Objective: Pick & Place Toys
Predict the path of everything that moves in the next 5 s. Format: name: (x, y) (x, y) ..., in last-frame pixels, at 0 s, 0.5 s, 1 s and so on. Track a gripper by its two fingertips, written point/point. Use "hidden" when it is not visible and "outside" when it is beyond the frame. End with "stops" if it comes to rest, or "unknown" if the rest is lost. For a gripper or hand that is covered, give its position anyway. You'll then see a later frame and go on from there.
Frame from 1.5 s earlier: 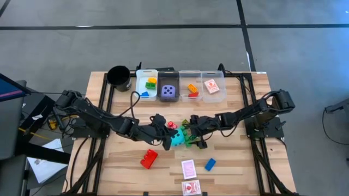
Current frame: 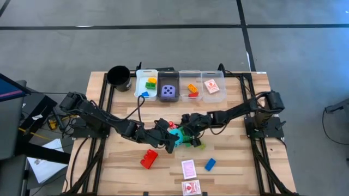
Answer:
robot's left gripper: (179, 138)/(179, 138) (179, 139)/(179, 139) (169, 151)/(169, 151) (161, 146)/(161, 146) (161, 145)/(161, 145) (161, 146)/(161, 146) (162, 140)/(162, 140) (163, 136)/(163, 136) (164, 136)/(164, 136) stops
robot's right gripper: (183, 144)/(178, 130) (177, 142)/(172, 128) (175, 141)/(170, 127) (176, 141)/(171, 127) (176, 142)/(171, 128) (176, 142)/(171, 128) (177, 143)/(172, 129) (176, 141)/(172, 127) (176, 139)/(172, 125) (179, 142)/(174, 128) (181, 143)/(176, 129)

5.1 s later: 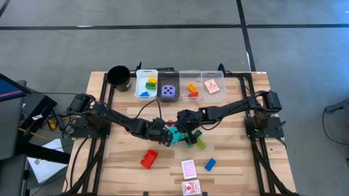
teal foam die: (175, 135) (174, 135) (174, 136) (173, 136) (174, 138) (172, 140) (172, 142) (174, 143) (176, 144) stops
long green block: (188, 138) (189, 139) (190, 140) (191, 142) (193, 142) (194, 142) (194, 142) (194, 142) (194, 142) hidden (194, 142)
robot's left gripper: (165, 134)/(165, 134) (164, 130)/(164, 130) (165, 130)/(165, 130) (166, 130)/(166, 130) (165, 135)/(165, 135) (164, 144)/(164, 144) (163, 141)/(163, 141) (165, 140)/(165, 140) (168, 144)/(168, 144) (171, 144)/(171, 144) (171, 144)/(171, 144)
robot's right gripper: (181, 143)/(176, 130) (181, 141)/(177, 127) (181, 140)/(178, 126) (181, 147)/(180, 133) (181, 145)/(186, 133) (179, 138)/(186, 126) (180, 145)/(183, 132) (184, 152)/(186, 138) (185, 154)/(188, 141) (184, 155)/(187, 142) (181, 151)/(182, 137)

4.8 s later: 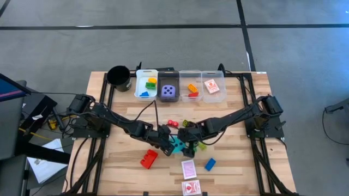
teal foam die: (178, 144) (177, 143) (175, 142) (174, 141) (173, 139) (172, 138) (172, 137) (174, 137) stops
robot's left gripper: (171, 145)/(171, 145) (171, 143)/(171, 143) (171, 143)/(171, 143) (170, 144)/(170, 144) (165, 136)/(165, 136) (164, 128)/(164, 128) (163, 134)/(163, 134) (168, 140)/(168, 140) stops
robot's right gripper: (181, 152)/(183, 138) (181, 150)/(180, 135) (179, 147)/(180, 135) (179, 141)/(181, 136) (179, 138)/(179, 138) (178, 139)/(179, 136) (180, 150)/(183, 139) (180, 147)/(183, 136) (179, 145)/(182, 134) (181, 148)/(183, 135) (180, 143)/(182, 130)

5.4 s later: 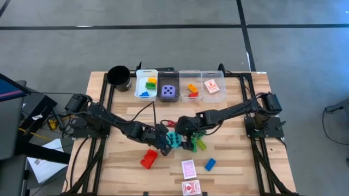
teal foam die: (173, 140) (177, 144) (175, 144) (172, 144) (171, 145) (173, 148) (171, 148) (168, 140) (168, 139) (168, 135) (171, 115)
large red block: (149, 159) (149, 159) (149, 159) (149, 159) (149, 159) (148, 160) (148, 160) (148, 160) (148, 160) (147, 161) (143, 167)
robot's left gripper: (168, 141)/(168, 141) (169, 140)/(169, 140) (173, 138)/(173, 138) (157, 140)/(157, 140) (161, 150)/(161, 150) (163, 150)/(163, 150) (162, 149)/(162, 149) (162, 151)/(162, 151) (162, 151)/(162, 151) (159, 153)/(159, 153) (154, 157)/(154, 157)
robot's right gripper: (179, 148)/(178, 134) (187, 152)/(186, 137) (185, 148)/(189, 137) (175, 158)/(180, 146) (169, 157)/(176, 144) (171, 156)/(177, 144) (170, 159)/(177, 146) (168, 150)/(177, 140) (167, 148)/(176, 138) (168, 146)/(175, 137) (170, 123)/(179, 115)

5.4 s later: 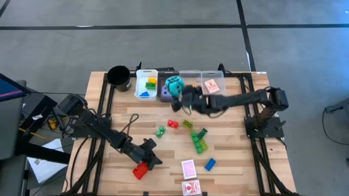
teal foam die: (175, 86) (172, 75) (173, 80) (173, 82) stops
robot's left gripper: (162, 163)/(162, 163) (166, 139)/(166, 139) (166, 124)/(166, 124) (167, 126)/(167, 126) (168, 124)/(168, 124) (169, 125)/(170, 129) (172, 111)/(173, 116) (173, 115)/(173, 120) (173, 120)/(173, 125) (172, 117)/(173, 122) (171, 113)/(173, 118)
robot's right gripper: (173, 96)/(182, 90) (172, 82)/(179, 73) (179, 89)/(182, 79) (174, 83)/(178, 71) (172, 96)/(178, 82) (193, 113)/(205, 100) (215, 127)/(225, 118) (218, 143)/(224, 133) (218, 139)/(218, 126) (215, 136)/(211, 124) (211, 137)/(205, 127)

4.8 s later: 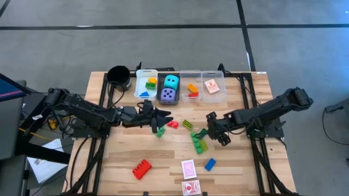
dark green brick: (202, 133) (202, 133) hidden hidden hidden (195, 130) (195, 129) (195, 129) (195, 128) hidden (195, 128)
robot's left gripper: (171, 113)/(173, 118) (171, 113)/(173, 118) (171, 113)/(173, 117) (171, 113)/(173, 118) (171, 115)/(173, 119) (171, 115)/(173, 119) (171, 115)/(173, 119) (171, 112)/(173, 119) (172, 122)/(172, 131) (172, 125)/(171, 134) (172, 122)/(172, 131)
robot's right gripper: (213, 137)/(207, 126) (212, 138)/(204, 129) (202, 132)/(196, 123) (200, 134)/(193, 125) (205, 131)/(199, 124) (197, 124)/(197, 124) (192, 119)/(192, 117) (189, 125)/(195, 119) (190, 126)/(201, 124) (192, 132)/(203, 130) (192, 129)/(202, 127)

